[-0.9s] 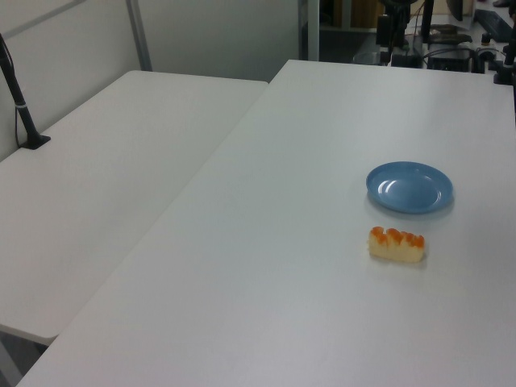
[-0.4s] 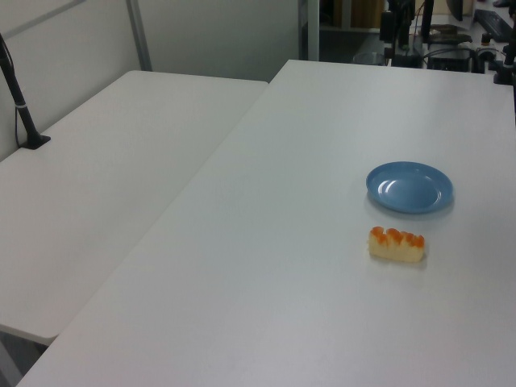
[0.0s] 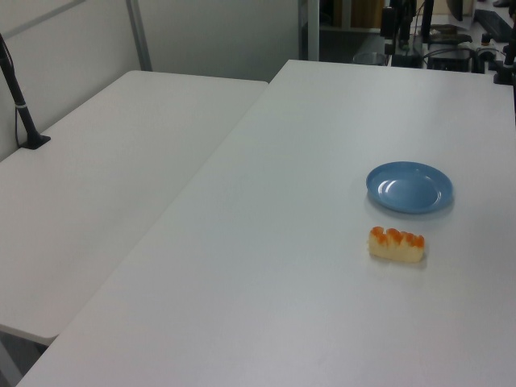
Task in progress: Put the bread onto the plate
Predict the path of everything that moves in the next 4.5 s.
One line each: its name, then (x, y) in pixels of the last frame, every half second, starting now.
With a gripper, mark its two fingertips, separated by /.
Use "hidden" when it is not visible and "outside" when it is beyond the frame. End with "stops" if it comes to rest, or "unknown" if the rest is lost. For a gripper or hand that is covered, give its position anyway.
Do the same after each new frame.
yellow bread with orange top: (396, 244) (396, 244) (396, 244) (396, 244) (396, 244) (396, 244) (395, 244) (399, 196) (401, 174) (401, 174)
gripper: (403, 40)/(390, 54) (401, 44)/(388, 59) (393, 56)/(382, 72) (387, 95)/(381, 113) (384, 173)/(382, 198) (394, 217)/(395, 244) (401, 236)/(402, 246) (406, 197)/(407, 201) (405, 162)/(405, 166) (404, 168)/(405, 177)

